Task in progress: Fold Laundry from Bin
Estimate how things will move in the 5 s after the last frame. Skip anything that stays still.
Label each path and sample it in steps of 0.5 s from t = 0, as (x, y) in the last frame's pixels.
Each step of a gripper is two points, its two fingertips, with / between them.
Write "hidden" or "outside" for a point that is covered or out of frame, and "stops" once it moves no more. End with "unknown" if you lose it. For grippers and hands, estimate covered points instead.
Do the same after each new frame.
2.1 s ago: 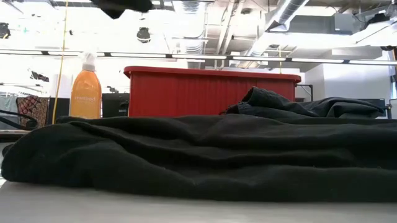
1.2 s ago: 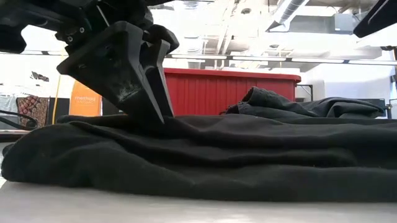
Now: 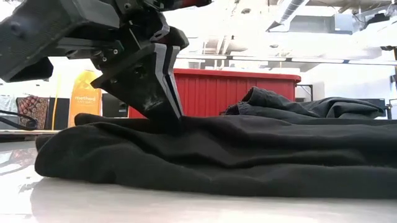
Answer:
black garment: (226, 155) (226, 155) (226, 155) (226, 157) (235, 153) (249, 147) (260, 154) (273, 157) (273, 158) (274, 158) (279, 145)
robot's left gripper: (189, 109)/(189, 109) (188, 110)/(188, 110) (187, 110)/(187, 110) (189, 110)/(189, 110) (244, 70)/(244, 70) (254, 43)/(253, 41) outside (279, 13)/outside (250, 61)/(246, 48) (235, 97)/(231, 96) (252, 62)/(252, 62)

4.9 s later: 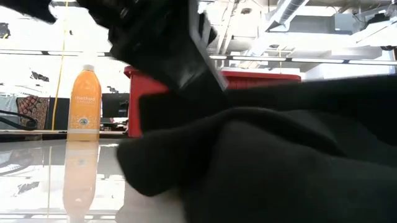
black garment: (279, 152) (276, 115) (264, 140) (256, 159) (236, 166) (205, 169) (198, 167) (198, 167) (208, 167) (262, 159) (313, 152)
robot's left gripper: (239, 87)/(239, 87) outside outside (281, 48)/(286, 34) (222, 159)/(218, 164) (146, 147)/(135, 150) (198, 56)/(193, 51) (235, 66)/(237, 61) (245, 98)/(251, 93) (291, 61)/(302, 50) (356, 112)/(379, 108)

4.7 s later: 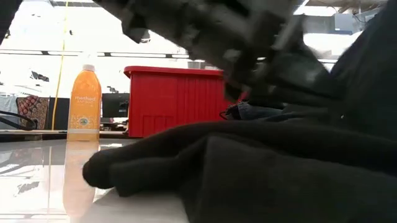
black garment: (295, 155) (326, 150) (334, 143) (333, 137) (334, 133) (335, 127) (329, 118) (310, 139) (310, 139) (309, 142) (308, 145)
robot's left gripper: (325, 81)/(341, 72) outside (360, 89)/(380, 87) (393, 109)/outside outside (313, 68)/(325, 67) (214, 34)/(218, 33) (218, 44)/(222, 42) (305, 21)/(311, 13) (291, 96)/(297, 95) (252, 119)/(257, 121)
robot's right gripper: outside outside outside outside outside (350, 0)/(349, 4) (289, 30)/(289, 41) outside/(300, 31) outside/(370, 34) (372, 113)/(356, 115) outside/(388, 116)

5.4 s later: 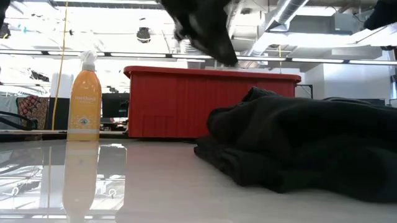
black garment: (307, 147) (307, 147) (307, 147) (307, 147) (308, 148) (307, 148) (308, 150) (312, 148) (313, 142) (304, 108) (292, 67)
robot's left gripper: (238, 58)/(242, 58) (192, 57)/(199, 41) (178, 95)/(199, 61) (211, 124)/(233, 88) (215, 154)/(242, 126) (215, 112)/(243, 86) (201, 125)/(234, 99) (235, 150)/(270, 121) (260, 149)/(267, 144) (293, 74)/(295, 71) (268, 6)/(269, 4)
robot's right gripper: outside/(369, 22) (370, 57)/(372, 80) (376, 93)/(383, 120) (378, 111)/(386, 140) (371, 127)/(380, 155) (373, 127)/(381, 155) (376, 126)/(381, 153) (378, 123)/(380, 151) (366, 112)/(365, 122) outside outside

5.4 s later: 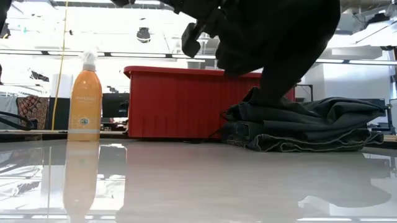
black garment: (282, 34) (288, 63) (293, 87) (294, 90) (293, 92) (292, 92) (286, 90) (286, 91) stops
robot's left gripper: (254, 17)/(255, 16) (248, 14)/(249, 13) (255, 61)/(256, 60) (253, 72)/(262, 63) (225, 71)/(235, 62) (245, 41)/(256, 33) (226, 90)/(236, 88) (227, 65)/(237, 63) (256, 70)/(265, 66) (219, 18)/(225, 17) (177, 54)/(182, 50)
robot's right gripper: outside/(261, 0) (276, 48)/(275, 50) (304, 90)/(304, 92) (305, 69)/(308, 75) (286, 32)/(285, 41) (268, 76)/(268, 76) (270, 97)/(271, 97) (277, 62)/(277, 63) (300, 85)/(300, 86) (276, 17)/(276, 17) (247, 31)/(247, 32)

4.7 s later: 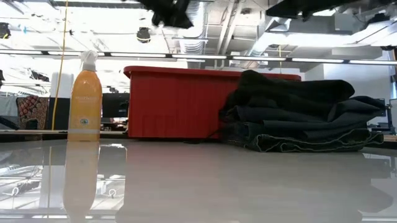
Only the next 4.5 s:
green button-up shirt: hidden hidden hidden hidden hidden (211, 43) hidden (152, 96) (198, 99) (223, 107)
robot's left gripper: (193, 24)/(199, 23) (183, 63)/(187, 58) (189, 66)/(193, 61) (190, 54)/(195, 48) (162, 10)/(171, 6) (126, 7)/(134, 4) outside outside (143, 34)/(147, 16) (143, 86)/(144, 77)
robot's right gripper: (267, 14)/(267, 15) (234, 41)/(234, 42) (220, 84)/(225, 88) (222, 118)/(231, 115) (218, 106)/(218, 106) outside outside outside outside outside

